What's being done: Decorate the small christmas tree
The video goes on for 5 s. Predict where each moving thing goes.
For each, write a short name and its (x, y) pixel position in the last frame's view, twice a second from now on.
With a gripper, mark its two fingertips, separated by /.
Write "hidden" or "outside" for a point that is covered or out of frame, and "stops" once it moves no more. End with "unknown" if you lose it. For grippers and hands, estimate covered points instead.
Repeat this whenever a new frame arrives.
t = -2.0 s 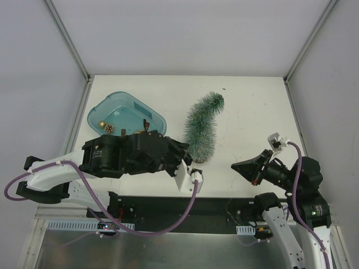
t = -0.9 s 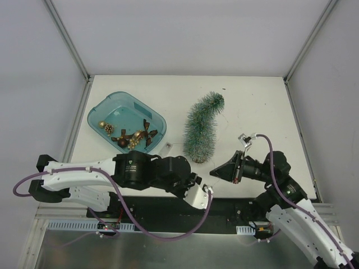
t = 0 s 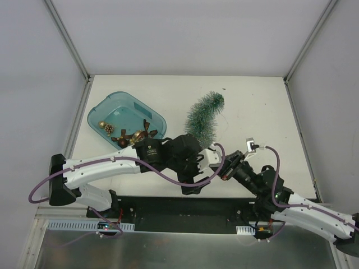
thin wire light string with battery box: (198, 145) (197, 147) (195, 150) (195, 150) (195, 151) (194, 151) (194, 150) (194, 149) (194, 148) (195, 146) (195, 144)
left gripper: (211, 149)/(210, 180) (200, 159)/(196, 184) (180, 164)/(178, 182) (164, 173)/(163, 176) (150, 176)/(149, 178) (142, 176)/(141, 179) (142, 175)/(141, 178) (142, 175)/(141, 177) (142, 170)/(141, 172) (136, 153)/(137, 155) (133, 150)/(134, 152)
right gripper: (208, 164)/(209, 166) (205, 161)/(205, 163) (204, 168)/(204, 170) (206, 179)/(208, 182) (209, 179)/(218, 187) (228, 150)/(233, 167) (223, 133)/(231, 146) (220, 121)/(229, 131) (225, 124)/(230, 133) (228, 128)/(233, 140) (224, 125)/(228, 137)

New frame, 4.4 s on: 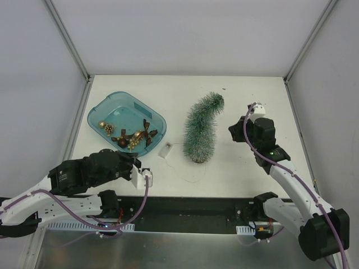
thin wire light string with battery box: (195, 146) (195, 144) (195, 143) (195, 142) (195, 141) (196, 140) (197, 139) (199, 138) (199, 138) (199, 136) (199, 135)
left gripper: (137, 154)/(137, 156) (133, 150)/(134, 152) (130, 147)/(131, 149) (124, 143)/(125, 144) (115, 137)/(117, 139) (107, 132)/(109, 133) (97, 128)/(99, 129) (90, 122)/(92, 123) (87, 118)/(89, 119) (106, 106)/(108, 107) (122, 90)/(124, 91)
right gripper: (228, 128)/(233, 140) (225, 126)/(229, 137) (221, 123)/(225, 135) (219, 124)/(222, 136) (220, 132)/(223, 144) (220, 139)/(224, 152) (225, 146)/(228, 159) (230, 143)/(233, 158) (223, 148)/(228, 160) (218, 151)/(225, 163) (223, 147)/(230, 161)

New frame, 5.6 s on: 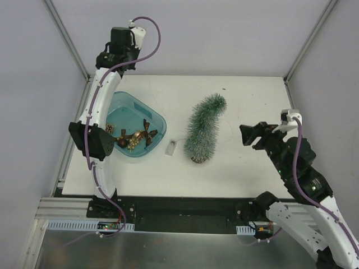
thin wire light string with battery box: (198, 132) (198, 129) (199, 128) (199, 128) (199, 128) (199, 128) (201, 127) (203, 127) (205, 129) (205, 131) (203, 133)
left gripper: (133, 68)/(135, 69) (169, 70)/(171, 70) (181, 73)/(182, 73) (192, 76)/(194, 76) (193, 77)/(195, 76) (191, 73)/(198, 77) (177, 63)/(193, 71) (158, 58)/(177, 62) (159, 69)/(179, 72) (156, 73)/(176, 78) (157, 75)/(177, 80)
right gripper: (240, 126)/(245, 145) (250, 96)/(257, 105) (226, 88)/(234, 95) (202, 81)/(210, 85) (196, 76)/(204, 81) (199, 79)/(202, 82) (213, 75)/(214, 77) (233, 74)/(234, 76) (236, 97)/(237, 99) (230, 120)/(230, 122) (211, 134)/(212, 136)

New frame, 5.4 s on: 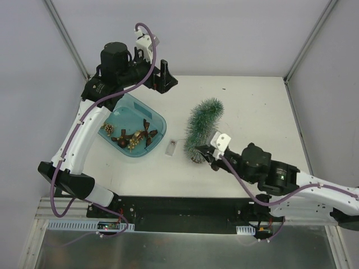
left gripper: (158, 77)/(178, 82) (158, 80)/(178, 86) (151, 81)/(172, 86) (145, 82)/(166, 86) (143, 84)/(163, 89) (136, 83)/(156, 88) (134, 82)/(154, 87) (134, 83)/(155, 88) (135, 84)/(156, 90) stops
right gripper: (195, 147)/(196, 149) (182, 154)/(182, 156) (172, 147)/(173, 149) (165, 134)/(165, 136) (155, 122)/(155, 124) (153, 108)/(154, 110) (165, 90)/(166, 92) (186, 89)/(187, 90) (200, 87)/(202, 88) (211, 94)/(214, 97) (217, 100)/(221, 107)

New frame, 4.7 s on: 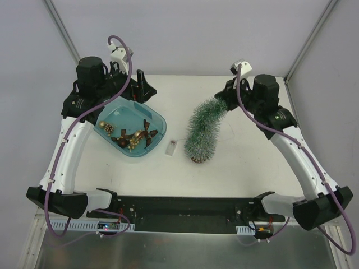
gold ornament garland with brown bows: (137, 136) (137, 136) (137, 136) (137, 136) (137, 136) (137, 136) (137, 136) (140, 131) (145, 123) (159, 121) (171, 123)
left gripper: (136, 86)/(157, 92) (135, 87)/(156, 92) (133, 88)/(154, 93) (129, 92)/(150, 94) (123, 103)/(141, 105) (131, 121)/(143, 124) (141, 132)/(147, 135) (139, 127)/(142, 128) (141, 119)/(143, 119) (153, 114)/(155, 115) (166, 112)/(168, 114)
right gripper: (215, 96)/(219, 102) (218, 103)/(224, 112) (222, 110)/(229, 122) (230, 115)/(236, 129) (243, 121)/(244, 136) (243, 129)/(244, 143) (243, 133)/(244, 146) (243, 134)/(245, 148) (243, 133)/(246, 148) (242, 128)/(249, 148) (235, 120)/(242, 142)

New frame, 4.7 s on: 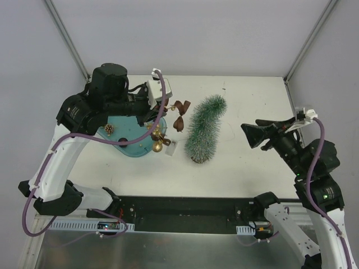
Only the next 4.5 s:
gold ornament garland with brown bows: (165, 123) (176, 122) (186, 121) (191, 120) (198, 118) (210, 112) (211, 112) (211, 113) (213, 116) (213, 119)
left gripper: (160, 113)/(162, 114) (171, 112)/(172, 113) (181, 110)/(182, 112) (187, 109)/(188, 111) (187, 106)/(188, 109) (189, 93)/(193, 107) (189, 82)/(196, 110) (189, 72)/(200, 113) (194, 75)/(204, 109) (201, 93)/(205, 103)
right gripper: (241, 125)/(252, 148) (230, 116)/(233, 136) (219, 107)/(214, 125) (211, 101)/(201, 112) (213, 97)/(212, 99) (220, 82)/(219, 84) (219, 77)/(218, 80) (218, 72)/(217, 75) (221, 81)/(219, 83) (229, 95)/(227, 97)

